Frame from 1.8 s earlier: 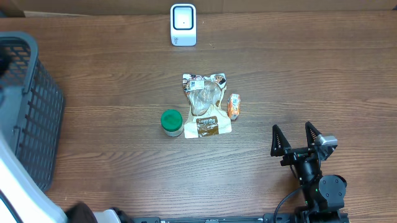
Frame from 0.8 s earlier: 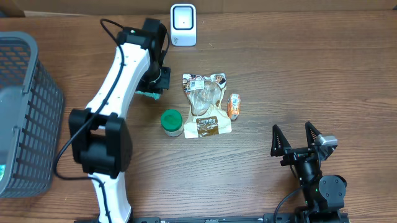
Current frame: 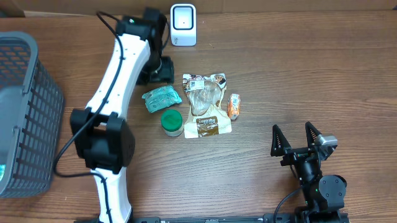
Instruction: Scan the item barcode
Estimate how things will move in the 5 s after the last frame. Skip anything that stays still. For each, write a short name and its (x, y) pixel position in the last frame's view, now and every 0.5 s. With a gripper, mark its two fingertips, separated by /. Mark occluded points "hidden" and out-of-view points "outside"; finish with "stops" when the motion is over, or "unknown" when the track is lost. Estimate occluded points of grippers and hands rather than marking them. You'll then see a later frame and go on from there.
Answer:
small teal tissue pack: (1, 172) hidden hidden (1, 172) hidden hidden hidden hidden hidden (126, 54) (208, 72)
robot's left gripper: (149, 81)/(169, 80) (30, 78)/(71, 48) outside outside outside/(2, 150) outside outside outside outside (142, 75)/(142, 75) (209, 88)/(209, 88)

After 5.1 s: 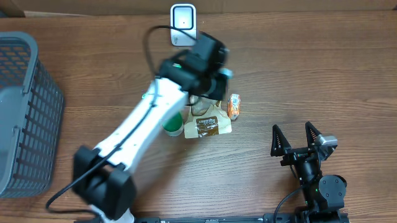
small teal tissue pack: (224, 76) (247, 98) (248, 113) stops
robot's left gripper: (223, 90)/(224, 90) (241, 107)/(244, 107) (233, 112)/(249, 115) (158, 78)/(193, 77) (61, 98)/(100, 85) (56, 98)/(95, 84) stops
robot's right gripper: (275, 127)/(305, 123) (275, 127)/(305, 123) (275, 127)/(305, 123) (275, 127)/(305, 123) (275, 127)/(305, 123) (275, 127)/(305, 123) (275, 127)/(305, 123) (265, 132)/(293, 119) (253, 113)/(277, 111) (245, 118)/(245, 118) (241, 123)/(241, 123)

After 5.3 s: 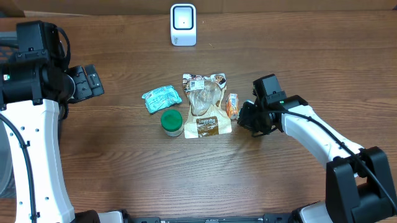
small teal tissue pack: (248, 111) (248, 111) (249, 111) (250, 111) (250, 111) hidden hidden hidden (253, 97) (253, 97) (245, 89)
robot's right gripper: (241, 123)/(241, 123) (243, 123)/(243, 123) (263, 127)/(265, 127) (244, 111)/(245, 112) (240, 113)/(240, 113) (239, 111)/(239, 111) (255, 123)/(255, 123) (263, 95)/(266, 97) (257, 98)/(267, 102) (256, 102)/(257, 103) (250, 103)/(250, 103)

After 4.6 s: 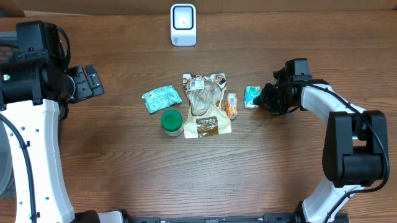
small teal tissue pack: (252, 97) (243, 87) (237, 66) (236, 57) (210, 69) (199, 42) (187, 15) hidden (184, 14) (182, 17) (183, 11)
robot's right gripper: (256, 103)/(256, 103) (247, 93)/(247, 93) (243, 78)/(243, 78) (241, 68)/(241, 68) (216, 81)/(216, 81) (199, 83)/(199, 83) (200, 15)/(201, 14) outside (189, 13)/(189, 13) (188, 19)/(188, 19) (193, 12)/(193, 12)

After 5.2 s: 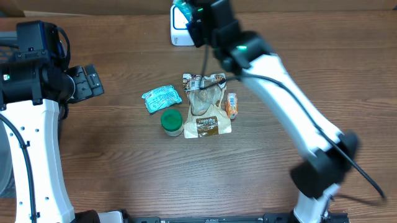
small teal tissue pack: (183, 7) (284, 46) (318, 92) (319, 100) (319, 107) (319, 107) (319, 107) (319, 107) (319, 107) (319, 107) hidden
robot's right gripper: (201, 16)/(201, 16) (292, 56)/(292, 56) (322, 94)/(322, 95) (313, 90)/(325, 104) (252, 89)/(265, 94) (230, 110)/(246, 111) (230, 109)/(240, 110) (239, 111)/(239, 111) (257, 98)/(257, 98) (237, 107)/(242, 106) (248, 103)/(255, 105)

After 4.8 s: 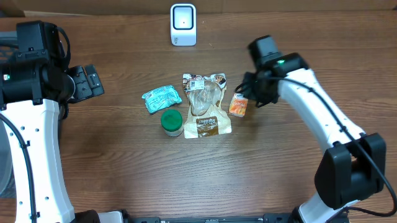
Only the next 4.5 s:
small orange tissue pack: (238, 105) (238, 105) (237, 104) (237, 104) (237, 103) (228, 85) (219, 66) (215, 54) (212, 44) (209, 35)
robot's right gripper: (247, 95)/(255, 97) (240, 111)/(251, 116) (240, 111)/(248, 115) (240, 110)/(246, 112) (242, 113)/(242, 113) (239, 104)/(239, 104) (224, 78)/(224, 78) (224, 72)/(224, 72) (202, 96)/(202, 96) (218, 25)/(218, 25)

